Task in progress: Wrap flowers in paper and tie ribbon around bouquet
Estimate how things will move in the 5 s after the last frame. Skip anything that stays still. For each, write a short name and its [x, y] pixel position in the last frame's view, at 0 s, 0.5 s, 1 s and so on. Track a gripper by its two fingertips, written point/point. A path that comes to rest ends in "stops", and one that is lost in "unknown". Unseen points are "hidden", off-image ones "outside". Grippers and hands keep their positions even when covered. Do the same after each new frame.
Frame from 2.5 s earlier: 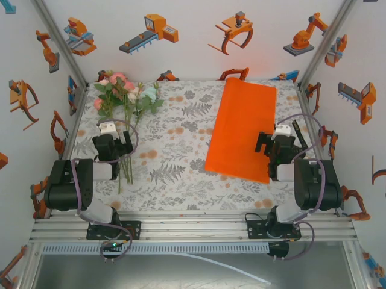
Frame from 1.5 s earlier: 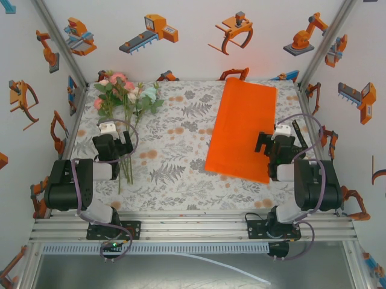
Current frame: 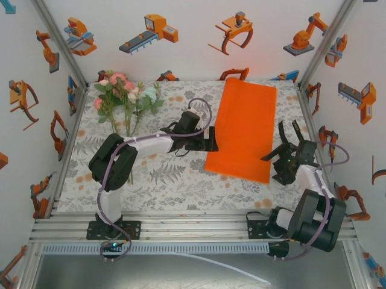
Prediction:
orange wrapping paper: [242, 130] [242, 130] [242, 130] [242, 130] [242, 130] [242, 131] [242, 131] [241, 133] [241, 135] [238, 139] [229, 140]
robot's left gripper: [201, 139]/[217, 140] [203, 142]/[219, 142] [204, 141]/[220, 142] [204, 142]/[221, 142] [205, 141]/[222, 142] [202, 142]/[219, 144] [240, 149]/[249, 168] [246, 150]/[246, 150] [233, 133]/[233, 133] [227, 134]/[227, 134] [190, 118]/[190, 118]
robot's right gripper: [271, 156]/[280, 172] [266, 153]/[273, 169] [272, 160]/[280, 177] [269, 163]/[278, 179] [269, 160]/[274, 174] [270, 166]/[270, 166] [263, 144]/[263, 144] [260, 139]/[262, 144] [275, 145]/[275, 145] [258, 162]/[258, 162] [253, 172]/[253, 172]

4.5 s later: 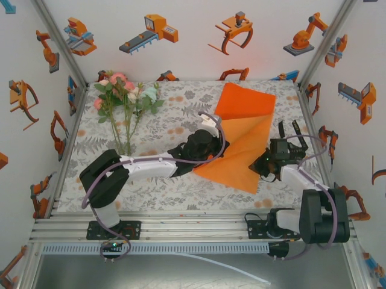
orange wrapping paper: [238, 139] [229, 140] [212, 128] [209, 133] [210, 138] [211, 142] stops
pale blue flower: [136, 126] [136, 126] [136, 126] [136, 126] [136, 126] [136, 126] [136, 126] [136, 126] [135, 126] [128, 107] [148, 99]
robot's left gripper: [227, 134]/[227, 134] [191, 118]/[191, 118] [148, 122]/[151, 120] [170, 124]/[177, 124] [174, 136]/[180, 136] [167, 136]/[173, 135] [131, 113]/[139, 112] [133, 113]/[141, 114] [134, 116]/[139, 117] [130, 107]/[132, 107] [153, 64]/[156, 63]
robot's right gripper: [258, 162]/[258, 162] [253, 172]/[253, 172] [241, 175]/[242, 176] [258, 146]/[258, 146] [254, 152]/[254, 152] [252, 168]/[252, 168] [246, 142]/[252, 145] [237, 142]/[244, 145] [236, 139]/[243, 141] [238, 136]/[245, 139] [241, 134]/[249, 137]

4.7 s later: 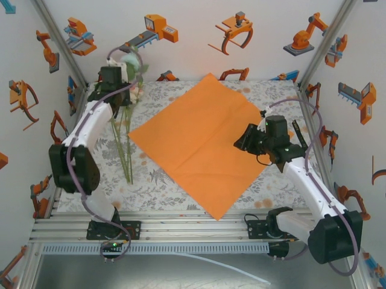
pale blue flower: [125, 98] [163, 101] [201, 104] [201, 110] [202, 117] stops
large pink flower: [125, 120] [125, 120] [125, 120] [125, 120] [125, 120] [125, 120] [125, 120] [126, 119] [125, 118] [123, 84] [183, 87]
robot's left gripper: [122, 89]/[125, 89] [191, 78]/[193, 77] [198, 90]/[200, 90] [198, 99]/[201, 98] [191, 95]/[197, 92] [121, 90]/[129, 88] [121, 120]/[126, 118] [120, 114]/[124, 113] [123, 114]/[124, 114] [111, 82]/[113, 82] [193, 81]/[194, 81]

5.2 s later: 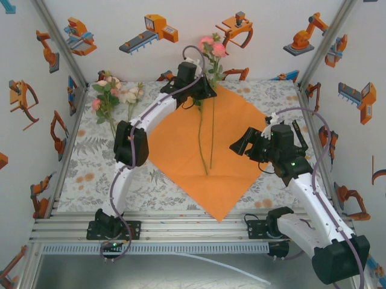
large pink flower: [213, 93] [211, 102] [210, 110] [211, 112] [214, 115] stops
peach flower: [113, 120] [113, 120] [113, 120] [113, 120] [113, 120] [113, 120] [113, 120] [113, 89] [182, 82] [210, 93] [213, 105]
robot's left gripper: [213, 86]/[214, 86] [209, 96]/[210, 96] [207, 101]/[210, 100] [197, 87]/[203, 86] [114, 95]/[121, 93] [106, 118]/[113, 116] [109, 118]/[110, 118] [114, 93]/[114, 93] [181, 87]/[181, 87] [215, 98]/[215, 98] [208, 109]/[212, 109]
robot's right gripper: [238, 138]/[250, 143] [239, 139]/[251, 145] [239, 139]/[251, 144] [240, 139]/[252, 144] [230, 142]/[243, 145] [228, 142]/[241, 145] [229, 142]/[242, 145] [225, 142]/[237, 144] [219, 140]/[230, 141] [221, 141]/[233, 142] [222, 142]/[234, 142]

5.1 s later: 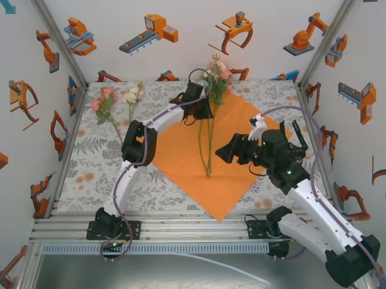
small pink flower: [114, 126] [114, 126] [114, 126] [114, 126] [114, 126] [114, 124] [124, 107] [175, 86] [199, 108] [198, 117] [197, 120]
robot's left gripper: [208, 109]/[212, 109] [187, 95]/[193, 94] [109, 105]/[115, 104] [110, 120]/[116, 119] [111, 120]/[116, 119] [113, 120]/[114, 120] [111, 95]/[111, 95] [186, 77]/[186, 77] [195, 99]/[195, 99] [194, 114]/[197, 113] [148, 89]/[154, 87]

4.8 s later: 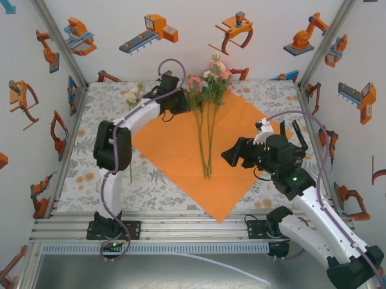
cream white flower: [130, 125] [130, 125] [129, 125] [129, 125] [126, 103] [182, 97] [200, 107] [202, 111] stops
robot's left gripper: [181, 102]/[186, 100] [122, 101]/[128, 100] [124, 113]/[129, 113] [127, 114]/[127, 114] [122, 92]/[122, 92] [175, 71]/[175, 71] [198, 95]/[198, 95] [198, 99]/[200, 98] [194, 92]/[199, 90] [176, 131]/[188, 134] [161, 151]/[179, 156]
robot's right gripper: [228, 144]/[241, 144] [227, 144]/[240, 144] [227, 144]/[240, 144] [227, 144]/[240, 144] [220, 142]/[230, 141] [221, 140]/[233, 140] [226, 141]/[237, 140] [225, 141]/[237, 140] [233, 143]/[247, 144] [246, 171]/[260, 178] [241, 172]/[252, 180]

